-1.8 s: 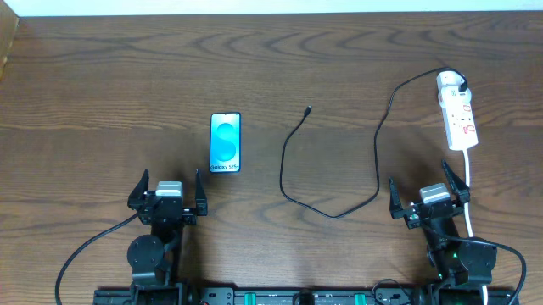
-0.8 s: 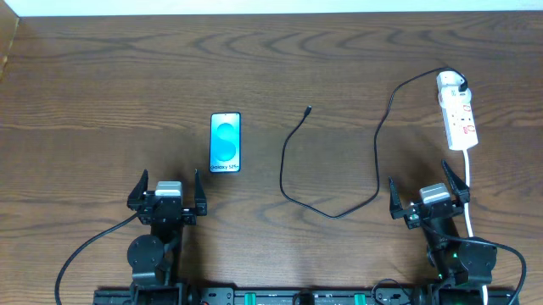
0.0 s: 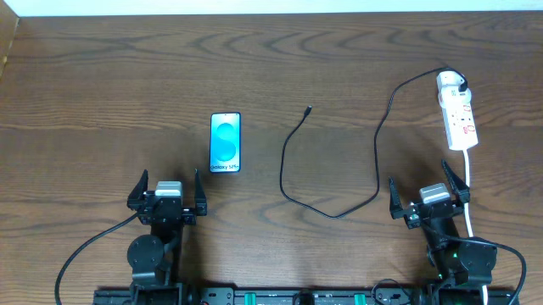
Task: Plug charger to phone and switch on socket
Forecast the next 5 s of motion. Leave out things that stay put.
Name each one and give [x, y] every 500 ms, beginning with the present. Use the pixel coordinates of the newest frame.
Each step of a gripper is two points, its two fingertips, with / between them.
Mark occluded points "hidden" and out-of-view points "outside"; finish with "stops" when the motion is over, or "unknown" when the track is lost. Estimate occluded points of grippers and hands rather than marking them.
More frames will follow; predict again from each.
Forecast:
robot's left gripper: [149, 171]/[195, 173] [149, 171]/[195, 173] [149, 171]/[196, 173] [149, 171]/[195, 173] [149, 172]/[195, 173] [147, 172]/[193, 170] [140, 158]/[187, 155] [151, 122]/[197, 121] [173, 95]/[216, 93] [201, 124]/[238, 122] [200, 132]/[236, 128]

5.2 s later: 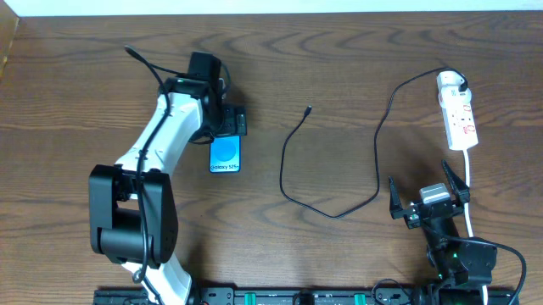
blue-screen Galaxy phone: [225, 142] [225, 142] [225, 142] [225, 143] [225, 145] [225, 147] [227, 145] [232, 140] [230, 125] [223, 112] [223, 107]
robot's left gripper: [203, 132]/[240, 129] [205, 129]/[242, 127] [208, 139]/[243, 138] [208, 141]/[244, 139] [213, 143]/[239, 141] [212, 145]/[238, 144] [209, 139]/[237, 135] [223, 141]/[249, 132] [219, 129]/[236, 110] [217, 118]/[224, 94] [222, 117]/[223, 88]

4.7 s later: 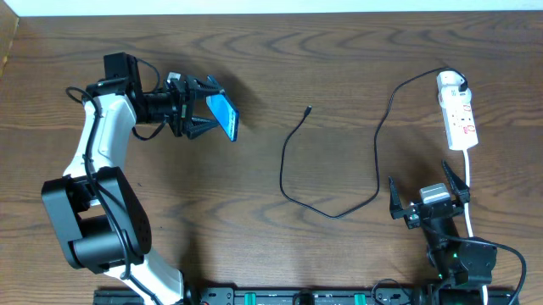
blue-screen Galaxy phone: [221, 108] [224, 106] [226, 103] [226, 103] [224, 107] [221, 115] [223, 116] [223, 115] [230, 114] [242, 115] [251, 118]
robot's left gripper: [218, 118]/[222, 92] [224, 117]/[223, 86] [225, 117]/[222, 85] [226, 118]/[222, 85] [222, 115]/[222, 85] [214, 121]/[223, 95] [216, 122]/[225, 96] [219, 123]/[227, 96] [223, 124]/[231, 97] [238, 124]/[246, 97] [248, 127]/[258, 100]
robot's right gripper: [393, 179]/[440, 163] [393, 179]/[440, 163] [393, 179]/[440, 163] [393, 179]/[440, 163] [393, 179]/[440, 163] [391, 179]/[438, 163] [381, 174]/[422, 157] [368, 121]/[399, 101] [357, 96]/[380, 80] [300, 104]/[324, 99] [274, 115]/[296, 112]

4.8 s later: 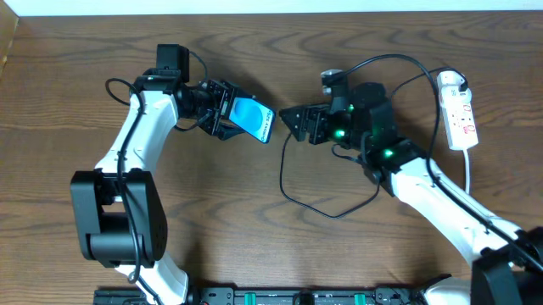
blue-screen Galaxy phone: [249, 117] [255, 119] [261, 122] [268, 116] [277, 105] [292, 83] [294, 73] [293, 69] [293, 67] [293, 62] [293, 57]
robot's left gripper: [244, 126]/[253, 98] [249, 127]/[259, 100] [254, 129]/[264, 102] [256, 130]/[267, 103] [258, 124]/[266, 104] [261, 93]/[268, 74] [266, 73]/[273, 56] [274, 71]/[281, 54] [283, 62]/[288, 52] [287, 55]/[289, 47] [289, 48]/[290, 43]
robot's right gripper: [281, 113]/[303, 110] [267, 120]/[287, 119] [261, 118]/[275, 119] [267, 119]/[269, 119] [273, 114]/[273, 114] [307, 77]/[307, 77] [305, 68]/[305, 68] [298, 72]/[298, 72] [300, 69]/[300, 69] [302, 65]/[302, 65] [303, 60]/[303, 60]

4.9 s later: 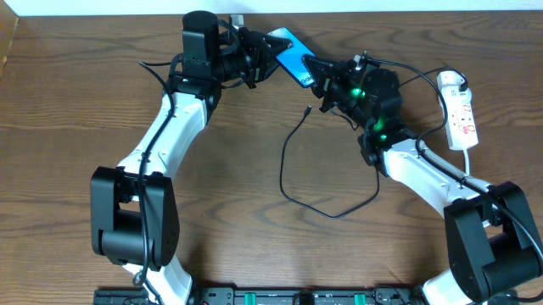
blue-screen Galaxy phone: [293, 58] [292, 56] [285, 57] [261, 60] [260, 75] [280, 97] [297, 110] [296, 109] [290, 108] [287, 108] [283, 108]
robot's left gripper: [289, 49]/[290, 42] [289, 47]/[290, 45] [287, 47]/[287, 46] [254, 49]/[254, 49] [246, 72]/[246, 71] [276, 92]/[276, 92] [295, 100]/[296, 99] stops
robot's right gripper: [303, 61]/[303, 61] [303, 58]/[303, 59] [302, 56]/[301, 81] [324, 74]/[339, 101] [324, 118]/[331, 120] [307, 103]/[315, 101] [310, 101]/[318, 99] [307, 97]/[315, 95] [302, 98]/[309, 97] [297, 96]/[303, 95] [292, 96]/[297, 95]

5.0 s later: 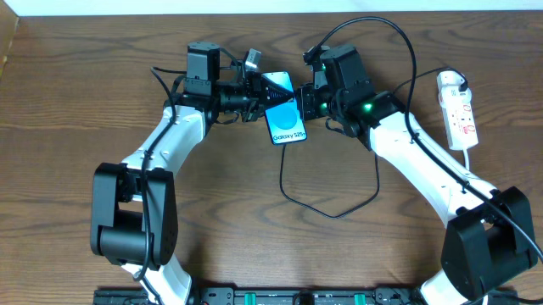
blue-screen Galaxy phone: [283, 108] [243, 91] [214, 86] [214, 86] [214, 86] [214, 86] [214, 86] [214, 86] [214, 86] [210, 71] [207, 59]
robot's left gripper: [293, 97]/[293, 96] [247, 78]/[247, 77] [220, 73]/[220, 72] [220, 73]/[220, 73] [220, 74]/[220, 73] [220, 74]/[220, 73] [220, 74]/[220, 73] [220, 74]/[220, 73] [220, 74]/[220, 73] [218, 56]/[219, 55] [216, 43]/[216, 42]
robot's right gripper: [292, 96]/[297, 95] [277, 113]/[314, 108] [284, 115]/[310, 111] [281, 80]/[309, 80] [294, 98]/[309, 102] [298, 116]/[307, 119] [294, 114]/[303, 117] [296, 117]/[296, 117] [280, 118]/[280, 118] [292, 100]/[292, 100] [271, 115]/[271, 115]

